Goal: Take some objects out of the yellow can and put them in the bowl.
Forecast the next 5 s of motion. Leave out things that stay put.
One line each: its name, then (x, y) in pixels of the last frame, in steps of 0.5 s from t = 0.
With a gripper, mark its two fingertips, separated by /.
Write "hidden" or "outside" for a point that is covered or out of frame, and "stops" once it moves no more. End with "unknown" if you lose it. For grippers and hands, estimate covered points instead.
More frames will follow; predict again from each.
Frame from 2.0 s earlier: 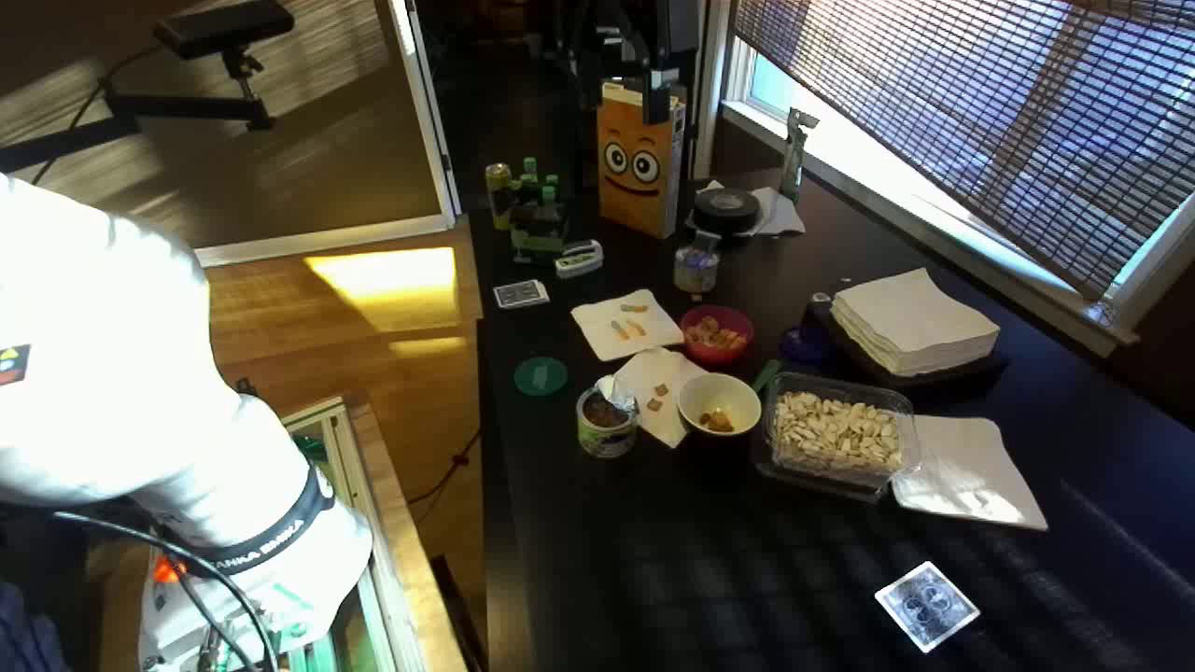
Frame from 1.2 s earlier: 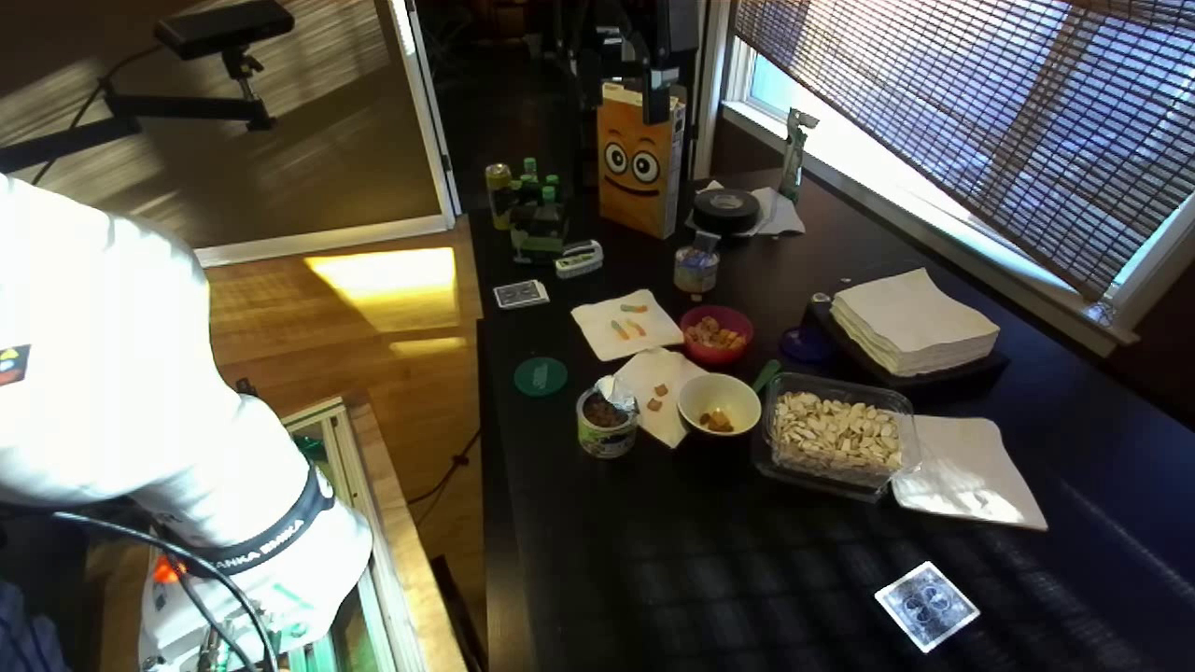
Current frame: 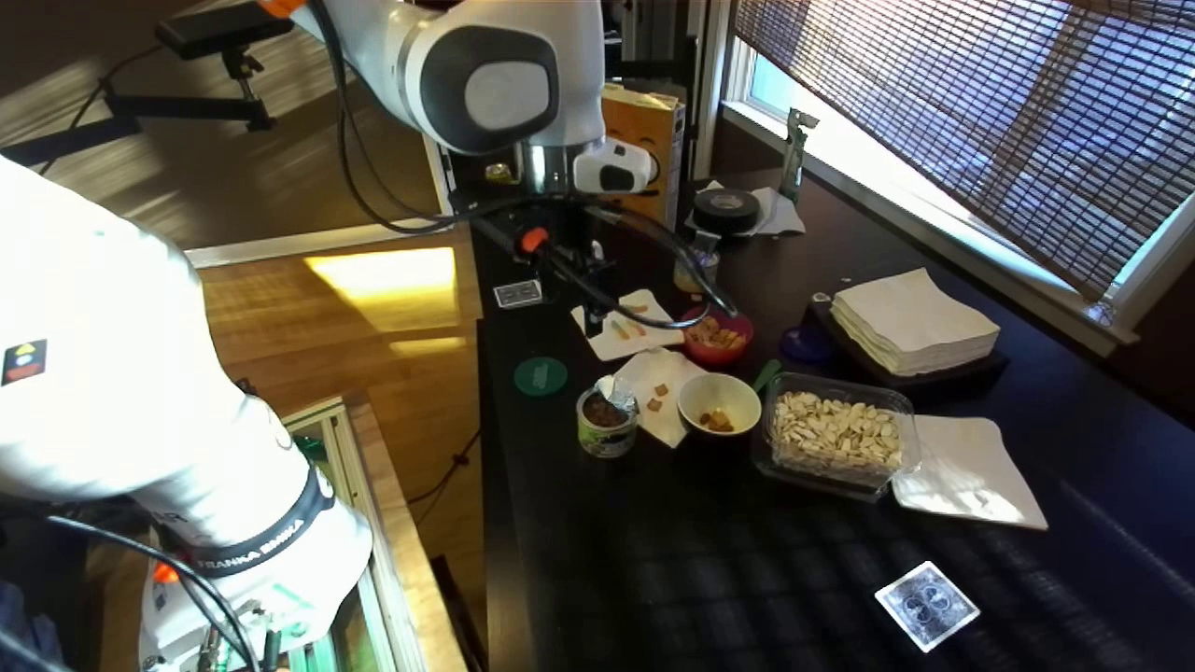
gripper: (595, 332)/(555, 302) (605, 351)/(568, 318) (603, 378)/(570, 340) (598, 397)/(581, 373) (600, 403)/(599, 402) (608, 424)/(604, 416) (618, 438)/(602, 410) (615, 435)/(600, 410) (613, 431)/(598, 408) (605, 423)/(602, 418) (605, 422)/(603, 418)

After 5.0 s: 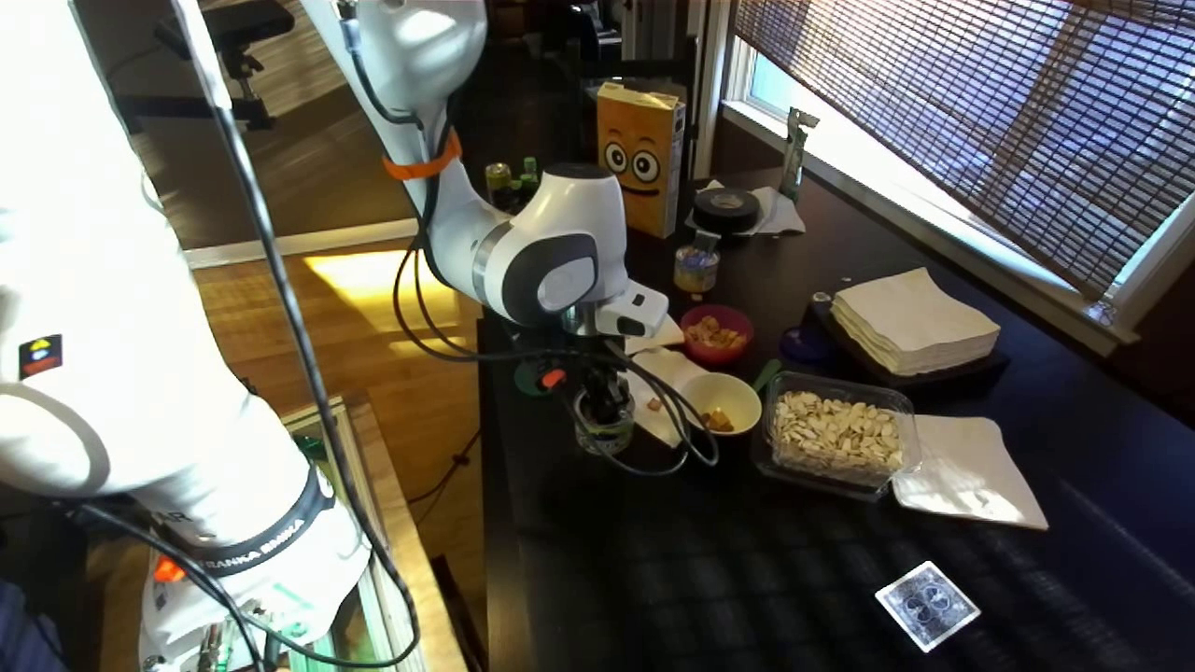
small brown nuts: hidden hidden (604, 412) (610, 391) (658, 363) (692, 372) (721, 379) hidden (715, 340) stops
gripper: (605, 422)/(603, 418) (606, 417)/(603, 412) (605, 403)/(603, 399) (607, 384)/(604, 379) (665, 361)/(661, 356) (710, 364)/(705, 359) (726, 382)/(709, 368) (712, 369)/(674, 337) (628, 363)/(598, 327) (580, 369)/(572, 354) (597, 379)/(597, 378)

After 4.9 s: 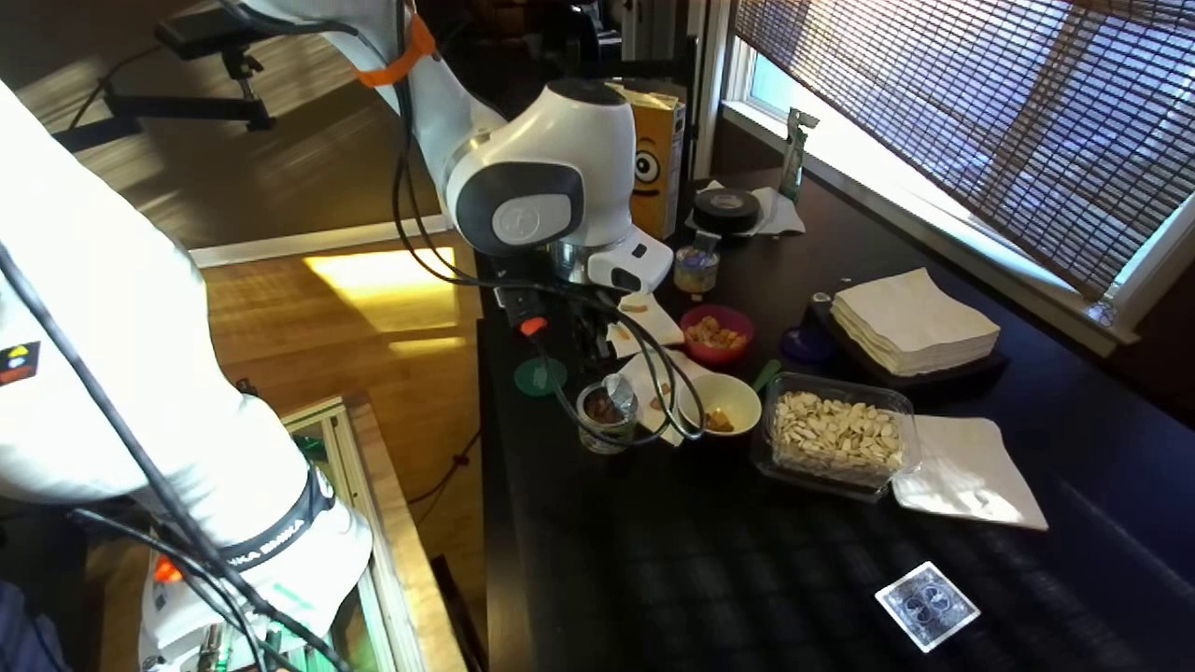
gripper: (592, 372)/(591, 371) (596, 398)/(595, 397) (598, 411)/(595, 402) (603, 424)/(600, 413) (607, 431)/(601, 411) (607, 428)/(602, 413) (605, 424)/(603, 418) (606, 422)/(604, 417) (608, 410)/(606, 404) (609, 395)/(608, 389) (637, 372)/(635, 366)

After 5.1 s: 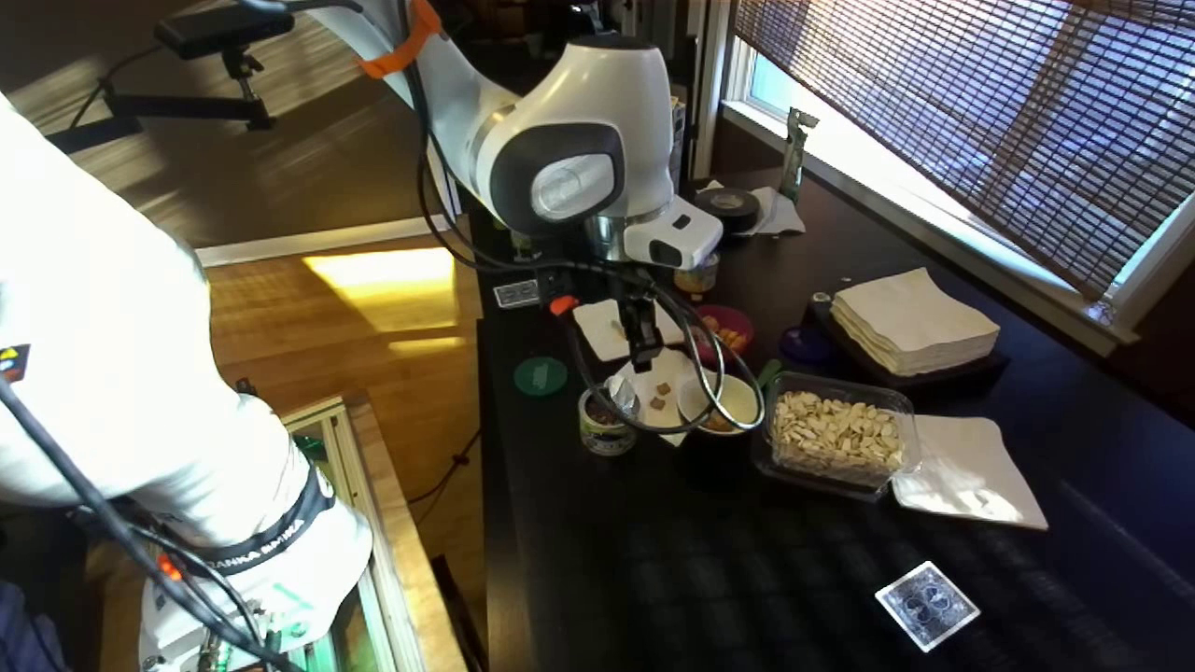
gripper: (644, 370)/(642, 364) (694, 351)/(691, 345) (712, 365)/(703, 350) (708, 371)/(683, 335) (634, 364)/(614, 337) (600, 382)/(596, 376) (605, 402)/(598, 389) (609, 417)/(603, 404) (614, 428)/(609, 414) stops

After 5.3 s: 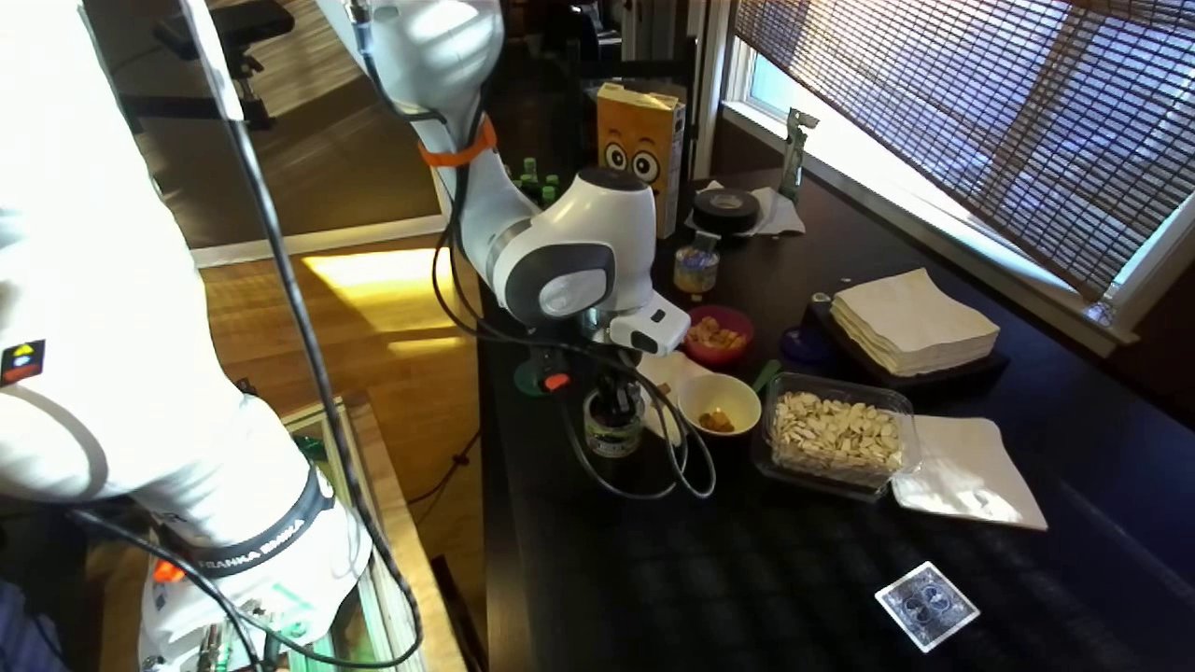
gripper: (615, 428)/(611, 418) (615, 425)/(613, 421) (613, 423)/(612, 419) (608, 411)/(606, 406) (608, 389)/(606, 385) (651, 363)/(649, 359) (707, 347)/(704, 343) (729, 368)/(716, 355) (741, 357)/(709, 324) (688, 333)/(656, 293) (632, 325)/(605, 281)

